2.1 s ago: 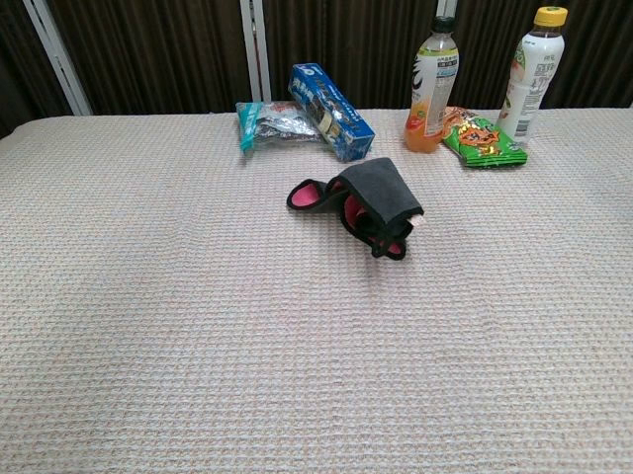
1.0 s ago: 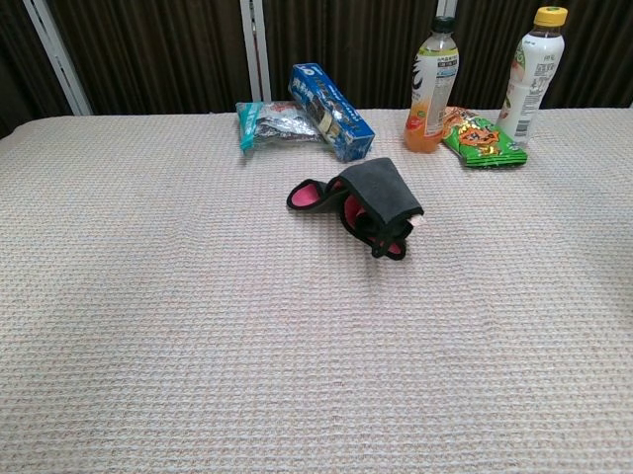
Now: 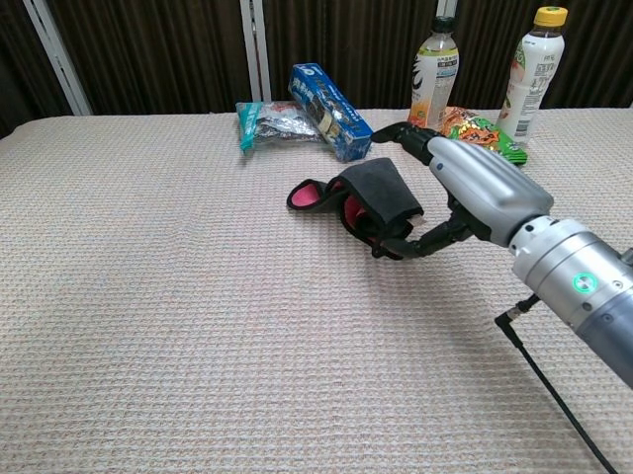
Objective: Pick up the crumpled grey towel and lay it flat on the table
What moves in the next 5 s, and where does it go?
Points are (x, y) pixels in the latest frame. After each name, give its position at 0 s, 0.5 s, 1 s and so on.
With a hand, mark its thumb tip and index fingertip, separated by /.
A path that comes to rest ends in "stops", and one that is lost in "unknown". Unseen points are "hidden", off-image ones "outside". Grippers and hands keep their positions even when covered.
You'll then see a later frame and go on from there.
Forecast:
grey and pink towel: (364, 201) (364, 203) (364, 203) (364, 202) (363, 201) (360, 199) (361, 198) (362, 199) (386, 182) (427, 154) (406, 109)
right robot hand: (382, 243)/(372, 138) (380, 253)/(370, 160) (380, 250)/(372, 161) (385, 244)/(378, 155) (387, 243)/(382, 154) (382, 204)/(378, 121) (400, 182)/(397, 150) (404, 179)/(402, 167) (410, 120)/(408, 112) (424, 22)/(422, 19) outside

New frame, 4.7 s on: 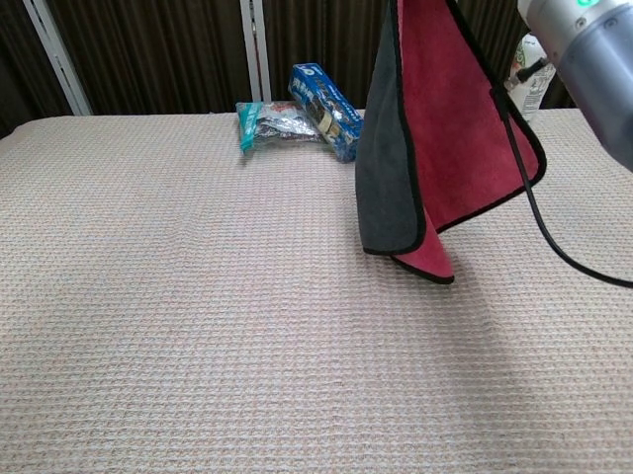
grey and pink towel: (438, 132) (385, 93) (336, 78) (310, 82) (308, 84) (304, 82) (286, 80) (276, 78) (281, 75) (285, 73) (265, 81)
left robot hand: outside outside outside (19, 193)/(22, 72) (64, 170)/(80, 47) (131, 146)/(137, 18) (184, 151)/(179, 27) (221, 167)/(217, 50) (242, 176)/(239, 59) (260, 176)/(250, 58) (240, 147)/(221, 18)

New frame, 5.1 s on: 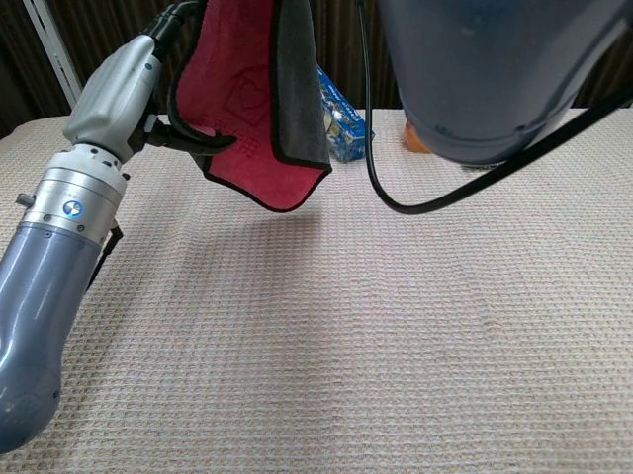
grey and pink towel: (260, 83) (280, 81) (291, 82) (293, 81) (292, 79) (290, 80) (293, 81) (313, 64) (326, 62) (345, 91) (344, 133)
left robot hand: (234, 139)/(214, 8) (178, 146)/(139, 17) (207, 138)/(191, 67) (210, 136)/(197, 104) (199, 130)/(184, 117) (185, 111)/(174, 106) (166, 69)/(156, 62) outside outside (251, 4)/(247, 0) (224, 69)/(217, 60)

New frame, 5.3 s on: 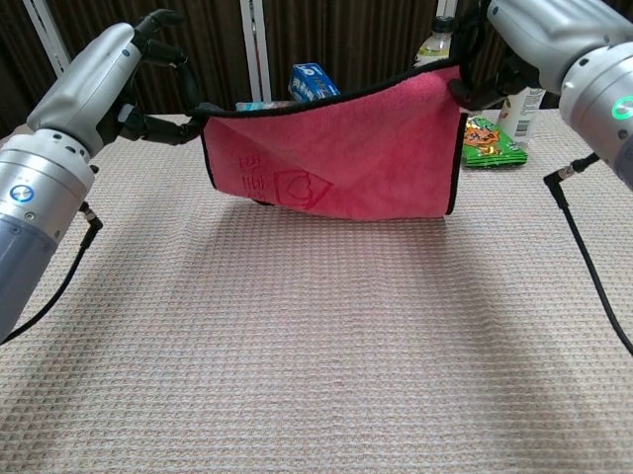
grey and pink towel: (340, 158) (345, 184) (358, 207) (360, 226) (355, 246) (354, 259) (353, 274) (352, 283) (356, 287) (358, 290) (358, 292)
left robot hand: (204, 118)/(195, 106) (199, 166)/(190, 155) (214, 206)/(204, 194) (221, 233)/(211, 220) (228, 262)/(220, 249) (239, 291)/(235, 263) (236, 318)/(244, 235) (213, 334)/(236, 201) (201, 347)/(245, 227) (202, 380)/(270, 297) (198, 425)/(273, 362)
right robot hand: (452, 84)/(462, 71) (477, 137)/(489, 124) (510, 178)/(514, 161) (518, 207)/(521, 192) (504, 245)/(505, 230) (504, 264)/(495, 249) (520, 290)/(488, 234) (549, 291)/(509, 191) (590, 256)/(559, 147) (604, 231)/(579, 117) (600, 229)/(577, 114)

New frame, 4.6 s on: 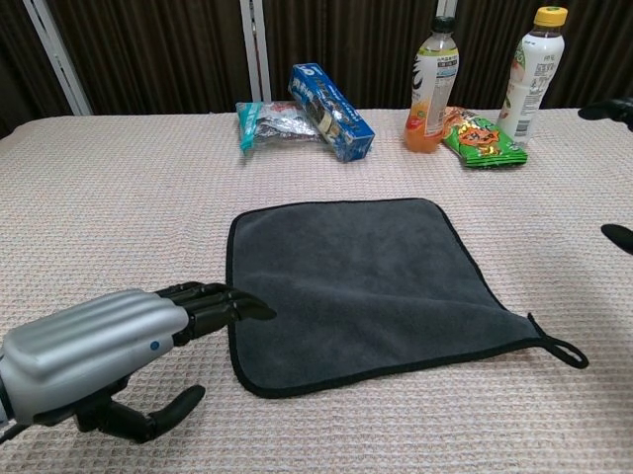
left robot hand: (203, 389)/(275, 315) (197, 434)/(273, 374) (182, 462)/(265, 408) (165, 470)/(259, 386) (144, 428)/(233, 314) (153, 332)/(222, 242) (180, 281)/(235, 219) (197, 274)/(247, 223) (195, 266)/(242, 226) (180, 265)/(226, 221) (169, 280)/(222, 196)
right robot hand: (602, 228)/(579, 114) (600, 230)/(576, 114) (595, 235)/(573, 120) (595, 238)/(572, 122) (595, 241)/(570, 125) (597, 233)/(574, 119) (598, 226)/(577, 117) (599, 225)/(580, 119) (602, 226)/(582, 119) (603, 229)/(584, 123) (608, 220)/(591, 111)

